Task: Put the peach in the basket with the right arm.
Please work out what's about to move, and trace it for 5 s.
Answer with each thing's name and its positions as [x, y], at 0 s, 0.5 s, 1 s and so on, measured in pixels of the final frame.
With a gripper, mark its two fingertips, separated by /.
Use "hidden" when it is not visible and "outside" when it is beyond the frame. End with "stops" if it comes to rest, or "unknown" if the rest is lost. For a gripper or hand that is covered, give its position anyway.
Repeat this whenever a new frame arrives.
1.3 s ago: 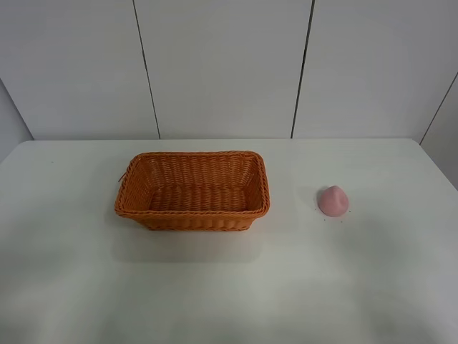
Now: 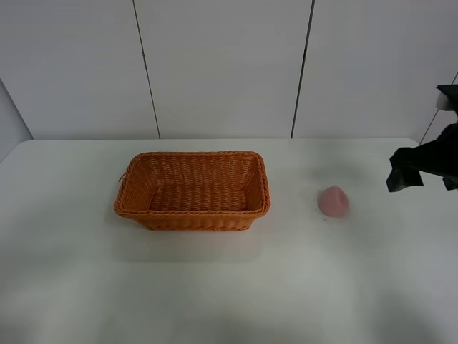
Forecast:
pink peach: [333, 201] [333, 201] [333, 201] [335, 201] [338, 196] [348, 156] [331, 121] [270, 138] [205, 173] [203, 180] [200, 187]
black robot gripper: [391, 191]/[449, 189] [346, 183]/[390, 181] [323, 187]/[363, 185] [323, 198]/[353, 195] [328, 200]/[345, 197] [340, 158]/[344, 157] [324, 125]/[327, 124] [262, 141]/[265, 140] [197, 172]/[200, 173] [203, 155]/[219, 152] [210, 138]/[237, 132]

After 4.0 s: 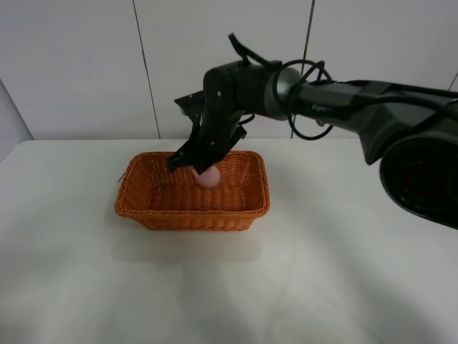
pink peach: [205, 173] [203, 180] [200, 187] [198, 194] stops
black robot gripper: [197, 172]/[200, 173] [203, 155]/[219, 152] [210, 138]/[237, 132] [216, 121]/[255, 111] [266, 114]/[307, 108] [317, 108]/[360, 105] [367, 152]/[402, 151] [415, 236]/[435, 236] [448, 294]/[457, 294] outside outside

